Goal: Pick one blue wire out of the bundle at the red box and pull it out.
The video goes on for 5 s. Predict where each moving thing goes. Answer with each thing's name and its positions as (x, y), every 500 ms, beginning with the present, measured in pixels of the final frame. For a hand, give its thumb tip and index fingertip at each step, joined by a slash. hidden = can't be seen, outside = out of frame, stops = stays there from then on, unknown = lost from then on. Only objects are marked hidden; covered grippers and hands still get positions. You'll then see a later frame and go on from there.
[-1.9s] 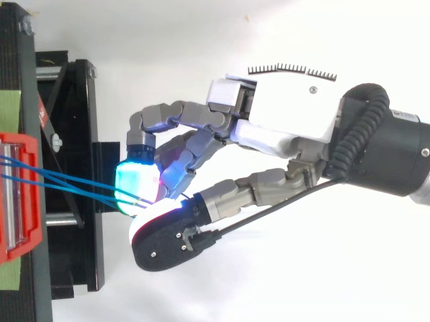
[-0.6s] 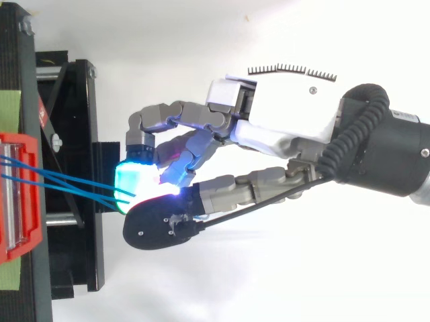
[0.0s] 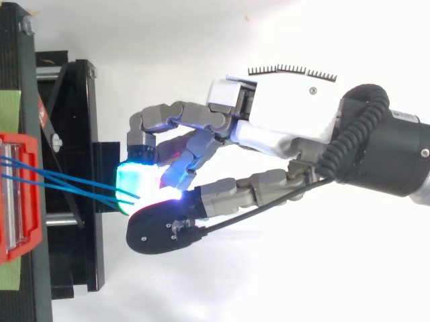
blue wire: (106, 187) (106, 186) (105, 185) (105, 184) (106, 184) (107, 184) (108, 184) (109, 184) (109, 185) (110, 183) (113, 177)
five-fingered robot hand: (127, 232)/(134, 215) (130, 237)/(135, 215) (140, 257)/(135, 214) (137, 252)/(136, 213) (129, 237)/(136, 214) (126, 229)/(136, 215) (123, 221)/(136, 216) (121, 213)/(136, 217) (121, 215)/(137, 218) (124, 213)/(139, 215) (134, 205)/(145, 206)

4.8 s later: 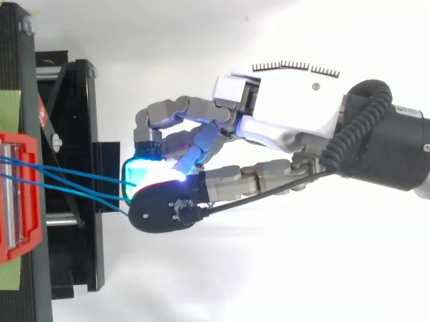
blue wire: (112, 180) (115, 173) (120, 155) (122, 145) stops
blue wire: (97, 195) (97, 192) (98, 184) (99, 180) stops
five-fingered robot hand: (129, 207)/(142, 210) (141, 202)/(149, 200) (145, 181)/(152, 177) (145, 169)/(153, 165) (144, 171)/(153, 166) stops

